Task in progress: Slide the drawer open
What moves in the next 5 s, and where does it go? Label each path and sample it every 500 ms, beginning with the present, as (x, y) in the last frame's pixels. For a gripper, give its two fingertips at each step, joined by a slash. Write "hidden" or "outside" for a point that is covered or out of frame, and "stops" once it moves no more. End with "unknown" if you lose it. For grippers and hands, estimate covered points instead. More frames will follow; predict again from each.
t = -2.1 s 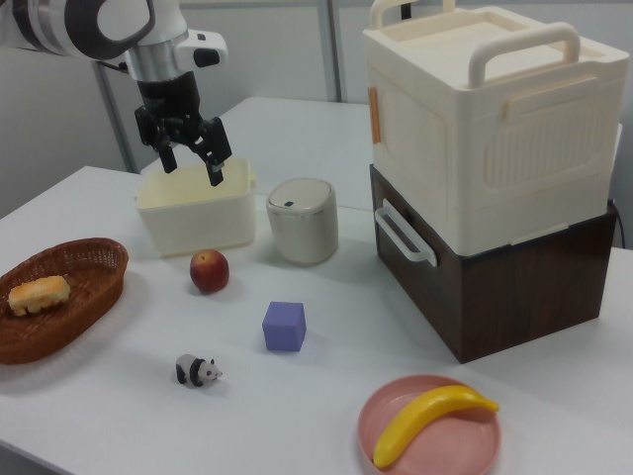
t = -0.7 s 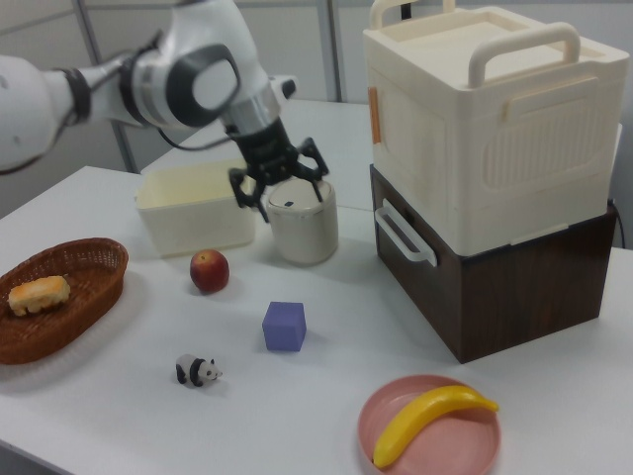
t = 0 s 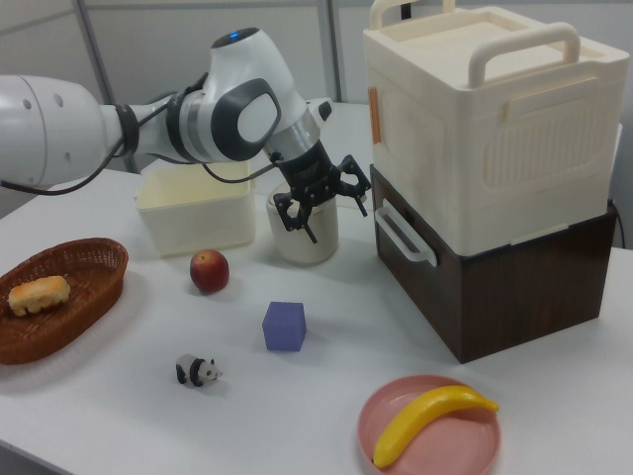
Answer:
gripper: (367, 216)/(321, 242) (383, 213)/(339, 239) (391, 216)/(348, 243) (395, 220)/(352, 246) (400, 224)/(356, 249) (400, 227)/(357, 252) (402, 229)/(361, 252) (399, 234)/(372, 249) (401, 230)/(374, 245) (400, 231)/(377, 243) (400, 228)/(380, 238)

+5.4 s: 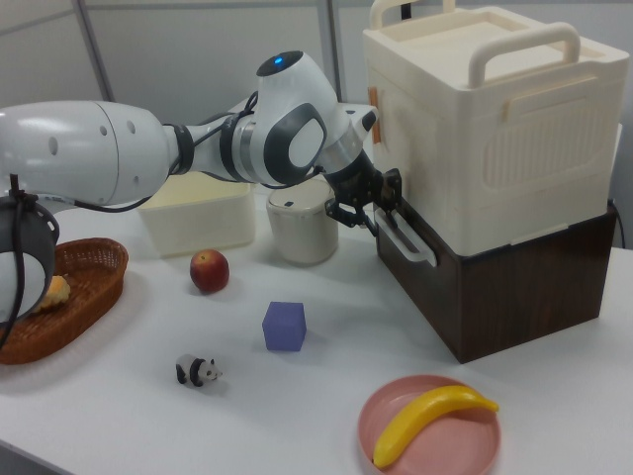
wooden drawer with white handle: (457, 228) (454, 229) (454, 229) (453, 229) (451, 229) (446, 230) (441, 231) (429, 235) (416, 239) (404, 243) (392, 246)
gripper: (400, 226)/(381, 235) (395, 231)/(387, 235) (395, 231)/(387, 235) (394, 231)/(387, 235) (391, 230)/(384, 234) (387, 230)/(380, 234) (382, 232)/(375, 235) (367, 232)/(360, 235) (352, 237)/(346, 240) (337, 241)/(331, 244) (328, 242)/(322, 244)

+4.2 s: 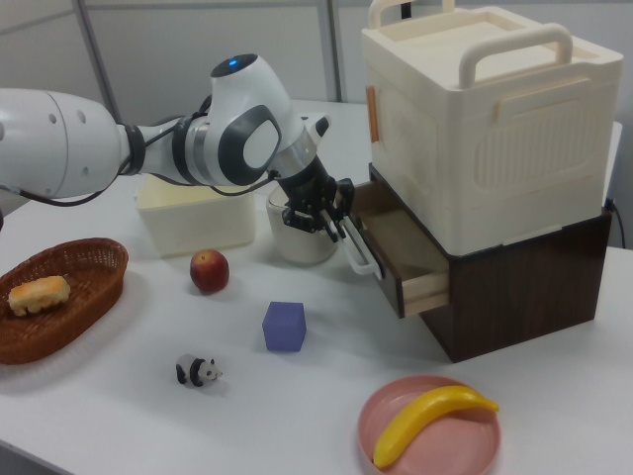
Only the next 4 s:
wooden drawer with white handle: (410, 240) (399, 244) (390, 247) (387, 248) (383, 249) stops
gripper: (347, 238)/(341, 241) (331, 241)/(325, 244) (322, 244)/(317, 247) (317, 247)/(312, 250) (314, 239)/(292, 250) (305, 221)/(259, 238) (234, 204)/(195, 200) (234, 188)/(196, 175) (225, 186)/(184, 174)

